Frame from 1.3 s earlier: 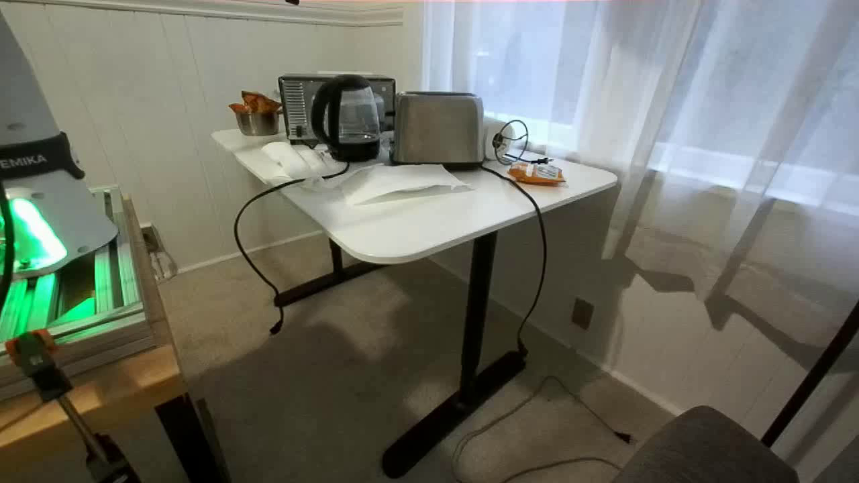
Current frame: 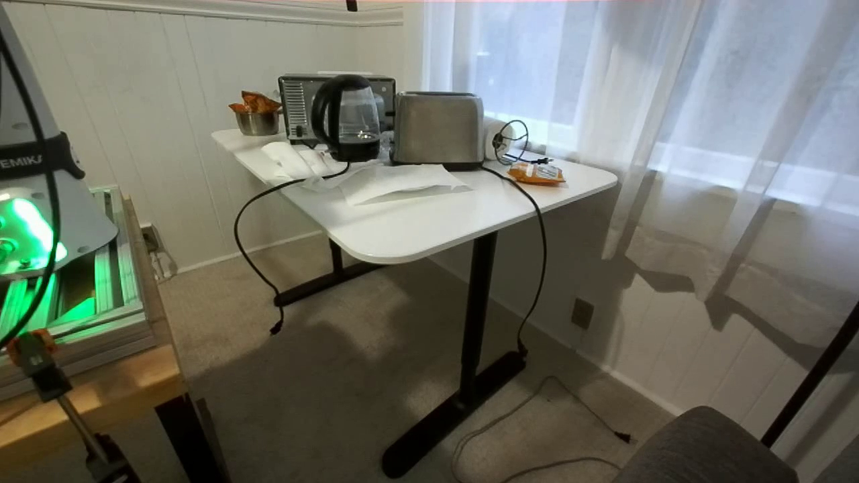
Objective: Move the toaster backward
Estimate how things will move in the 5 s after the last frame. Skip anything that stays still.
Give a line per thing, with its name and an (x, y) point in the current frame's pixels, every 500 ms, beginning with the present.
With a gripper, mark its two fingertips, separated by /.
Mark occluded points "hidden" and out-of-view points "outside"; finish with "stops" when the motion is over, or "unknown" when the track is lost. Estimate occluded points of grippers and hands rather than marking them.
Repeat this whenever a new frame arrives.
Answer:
white paper sheet: (400, 182) (400, 182) (400, 182) (400, 182) (400, 182) (400, 182) (400, 182) (400, 183) (397, 186) (388, 190) (377, 194)
gripper: outside/(356, 11) (434, 22)/(402, 29) (446, 22)/(414, 28) (447, 22)/(415, 29) (451, 63)/(421, 64) (450, 89)/(436, 90) (447, 107)/(446, 107) (450, 108)/(450, 108) (454, 110)/(454, 111) (463, 119)/(462, 119) (466, 123)/(466, 123)

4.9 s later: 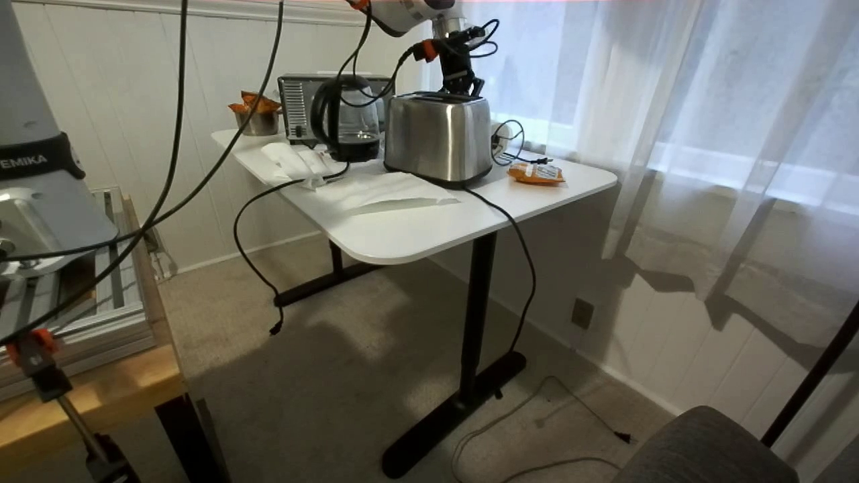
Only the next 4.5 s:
stainless steel toaster: (438, 138) (430, 142) (430, 143) (428, 144) (418, 146) (413, 147) stops
white paper sheet: (380, 193) (361, 198) (358, 199) (357, 199) (345, 201) (333, 204) (325, 205) stops
gripper: (466, 122)/(466, 122) (464, 128)/(464, 128) (460, 134)/(460, 134) (442, 134)/(442, 134) (424, 135)/(423, 135) (417, 136)/(417, 136) (412, 134)/(411, 134) (422, 128)/(422, 128) (424, 83)/(424, 83) (422, 29)/(417, 30)

